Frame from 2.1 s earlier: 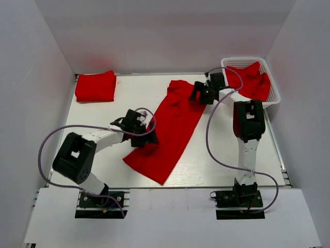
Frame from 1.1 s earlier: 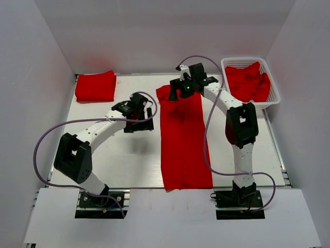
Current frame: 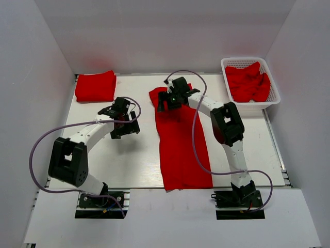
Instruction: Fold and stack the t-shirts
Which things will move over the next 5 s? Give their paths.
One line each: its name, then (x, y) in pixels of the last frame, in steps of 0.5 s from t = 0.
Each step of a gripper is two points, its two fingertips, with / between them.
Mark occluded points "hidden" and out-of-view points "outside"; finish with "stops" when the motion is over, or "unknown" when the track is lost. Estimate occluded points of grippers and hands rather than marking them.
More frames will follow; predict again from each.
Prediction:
red t-shirt: (183, 136) (176, 129) (176, 126) (176, 126) (176, 126) (176, 126) (177, 126) (175, 122) (175, 113) (174, 109) (174, 107)
robot's left gripper: (121, 137)/(136, 133) (123, 133)/(138, 129) (124, 133)/(139, 129) (147, 157)/(161, 156) (148, 174)/(161, 175) (157, 175)/(163, 176) (162, 176)/(162, 176) (162, 164)/(162, 164) (157, 137)/(157, 137) (154, 119)/(154, 119) (153, 115)/(153, 115)
robot's right gripper: (157, 111)/(169, 109) (152, 96)/(163, 97) (159, 95)/(171, 96) (191, 138)/(205, 139) (199, 154)/(213, 157) (197, 163)/(210, 166) (201, 170)/(201, 170) (198, 155)/(198, 155) (196, 133)/(196, 133) (195, 113)/(195, 113) (192, 106)/(192, 106)

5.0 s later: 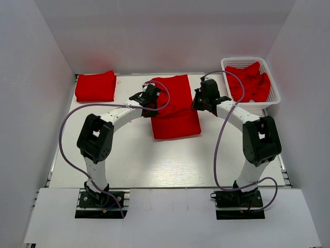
red t-shirt: (174, 107) (173, 107) (173, 106) (173, 106) (173, 106) (174, 107) (175, 115) (176, 130) (173, 125) (171, 123) (169, 121)
robot's left gripper: (153, 115)/(153, 115) (152, 112)/(152, 112) (140, 96)/(154, 92) (142, 126)/(157, 124) (151, 136)/(165, 136) (158, 135)/(160, 135) (159, 144)/(159, 144) (162, 151)/(162, 151) (156, 128)/(156, 128) (149, 115)/(149, 115) (147, 111)/(147, 111)
robot's right gripper: (192, 106)/(192, 106) (190, 104)/(190, 104) (186, 86)/(199, 89) (192, 115)/(205, 118) (192, 129)/(205, 132) (194, 132)/(197, 132) (200, 137)/(200, 137) (208, 146)/(208, 146) (204, 127)/(204, 127) (198, 110)/(198, 110) (193, 106)/(193, 106)

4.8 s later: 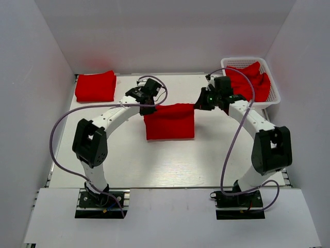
red t-shirt: (170, 121) (168, 120) (168, 118) (168, 118) (166, 117) (165, 116) (165, 116) (165, 116) (167, 115) (164, 109) (147, 96)
robot's left gripper: (148, 113)/(148, 113) (147, 110)/(147, 110) (129, 95)/(144, 90) (151, 99)/(165, 97) (148, 108)/(161, 106) (146, 105)/(158, 102) (133, 91)/(149, 89) (137, 121)/(151, 119) (151, 118)/(154, 118) (151, 104)/(152, 105) (135, 84)/(137, 85)
robot's right gripper: (195, 107)/(195, 107) (191, 105)/(191, 105) (186, 88)/(197, 90) (186, 98)/(197, 100) (178, 105)/(186, 108) (178, 103)/(186, 106) (189, 99)/(200, 99) (198, 114)/(212, 115) (202, 118)/(216, 119) (205, 118)/(220, 118) (206, 117)/(221, 118)

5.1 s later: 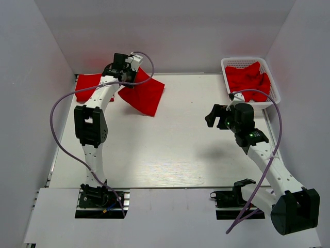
red t-shirt: (143, 93) (118, 78) (112, 73) (101, 72) (98, 84) (96, 86) (96, 86) (94, 87) stops
robot's left gripper: (132, 84)/(134, 85) (113, 69)/(115, 70) (103, 61)/(105, 62) (90, 62)/(92, 63) (85, 79)/(87, 80) (68, 83)/(83, 81) (64, 73)/(80, 69) (73, 96)/(86, 90) (70, 83)/(84, 76) (124, 96)/(140, 92) (128, 136)/(144, 135)
robot's right gripper: (206, 117)/(221, 118) (207, 113)/(222, 114) (206, 107)/(221, 108) (202, 109)/(217, 111) (202, 107)/(216, 108) (199, 106)/(213, 107) (198, 108)/(212, 108) (196, 110)/(210, 111) (200, 109)/(215, 110) (203, 128)/(218, 129) (206, 144)/(220, 145)

